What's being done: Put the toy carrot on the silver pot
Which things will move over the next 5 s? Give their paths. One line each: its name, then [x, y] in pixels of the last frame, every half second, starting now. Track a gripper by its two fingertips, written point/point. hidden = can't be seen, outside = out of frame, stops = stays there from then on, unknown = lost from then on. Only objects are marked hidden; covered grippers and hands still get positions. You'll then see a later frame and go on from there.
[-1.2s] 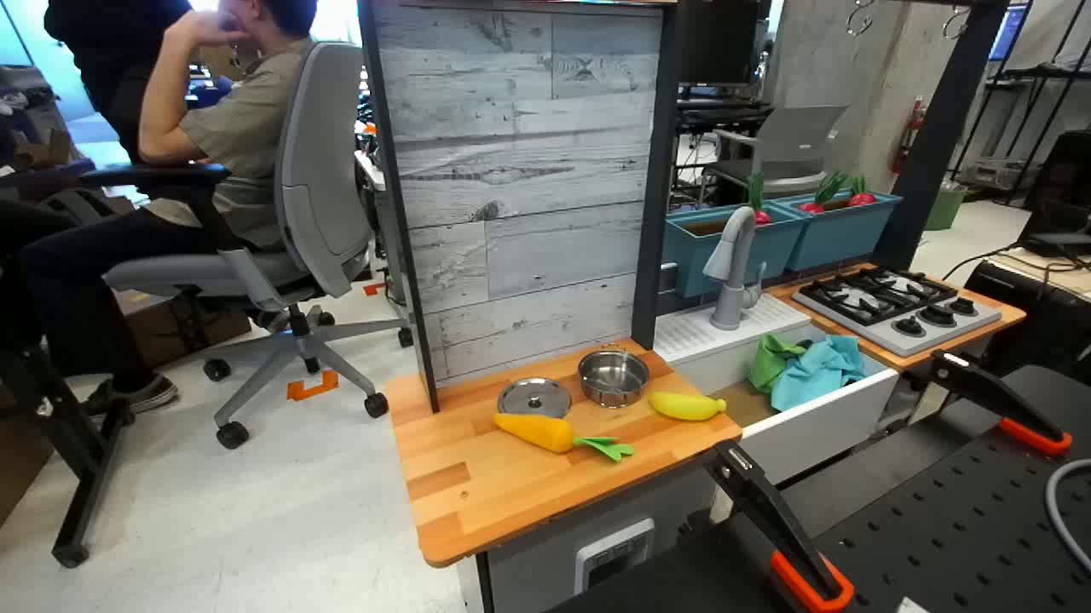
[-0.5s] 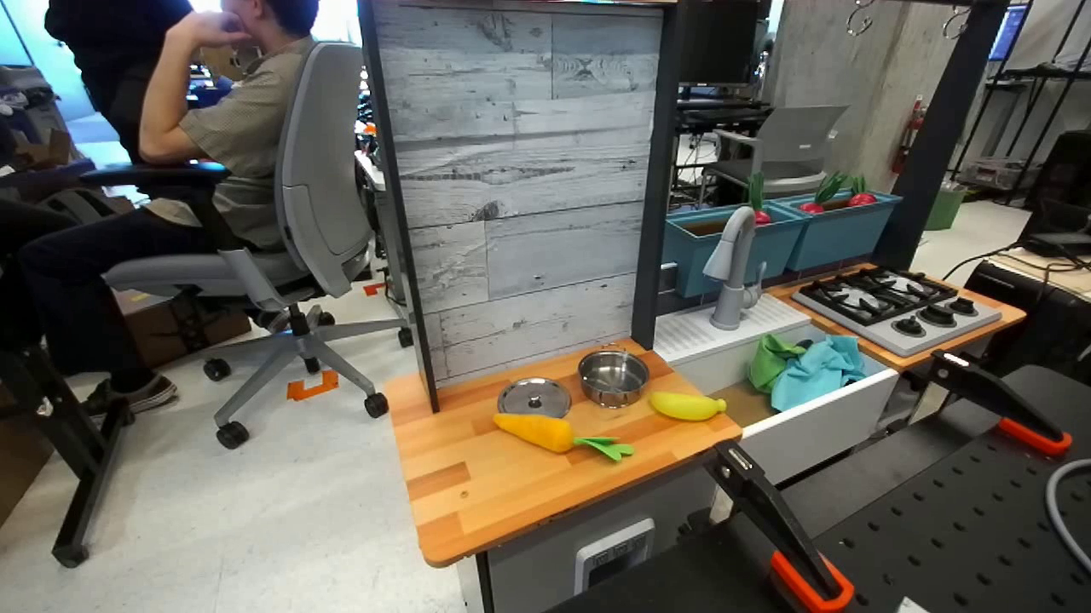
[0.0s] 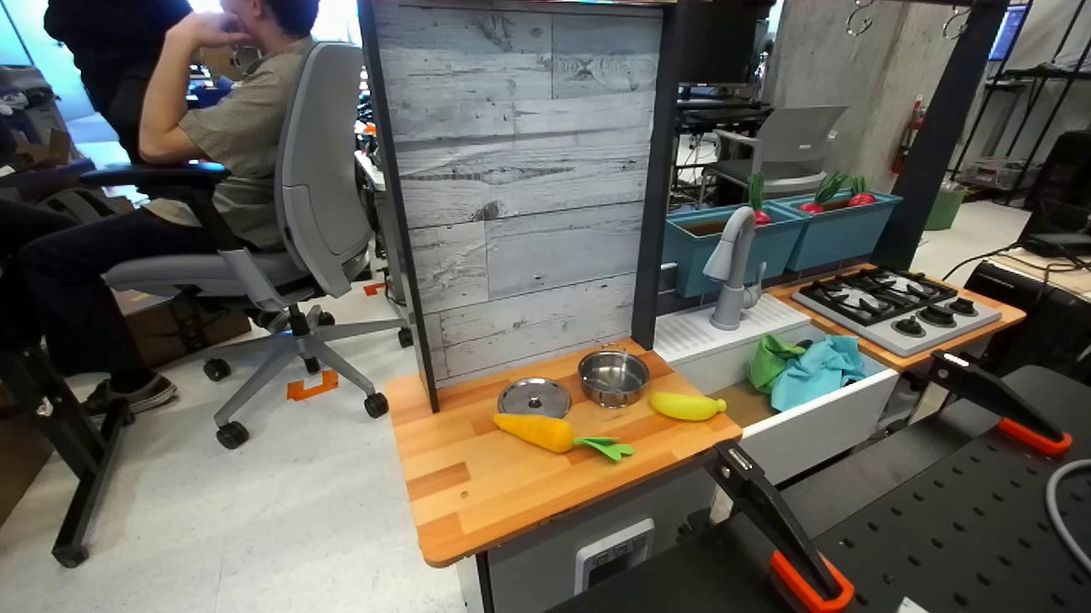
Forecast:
orange toy carrot: [556, 436] [556, 436] [556, 436] [556, 436] [556, 436] [556, 436] [556, 436] [557, 433] [560, 394] [588, 367] [619, 343]
gripper: [758, 10]/[679, 5] [750, 180]/[702, 194] [716, 292]/[677, 315] [683, 360]/[651, 399] [638, 387]/[608, 433] [589, 375]/[555, 418] [575, 401]/[542, 441] [563, 429]/[550, 445] [561, 405]/[556, 410] [589, 318]/[584, 322] [633, 300]/[628, 304]

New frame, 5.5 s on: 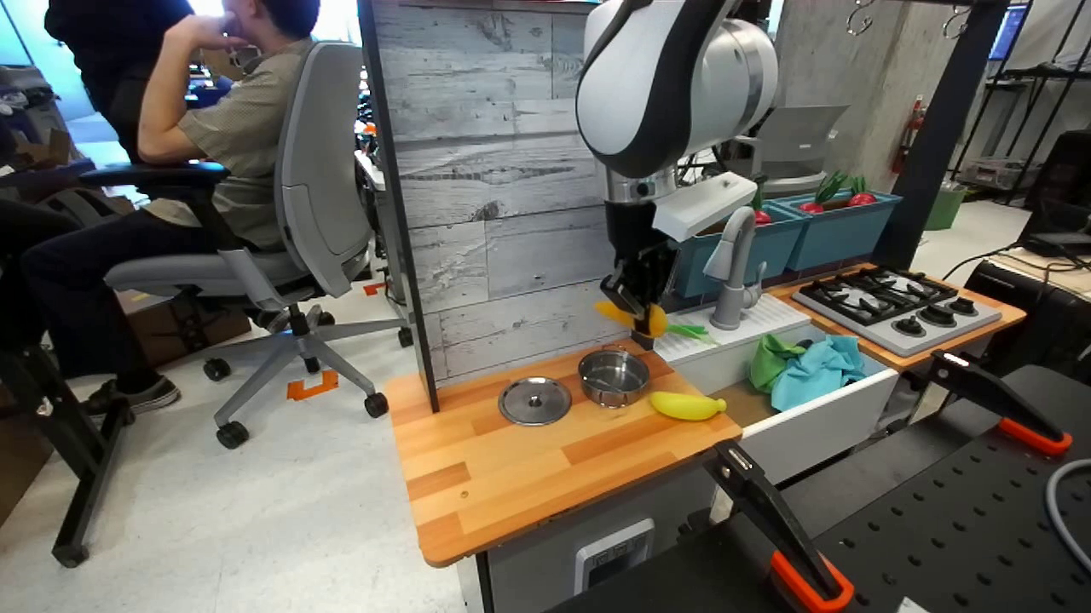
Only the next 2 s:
orange toy carrot: [648, 320] [640, 336] [632, 352] [630, 360] [629, 367]
gripper: [651, 327]/[646, 330] [648, 350]/[643, 354] [637, 357]/[629, 363] [642, 345]/[613, 369] [630, 301]/[589, 331]

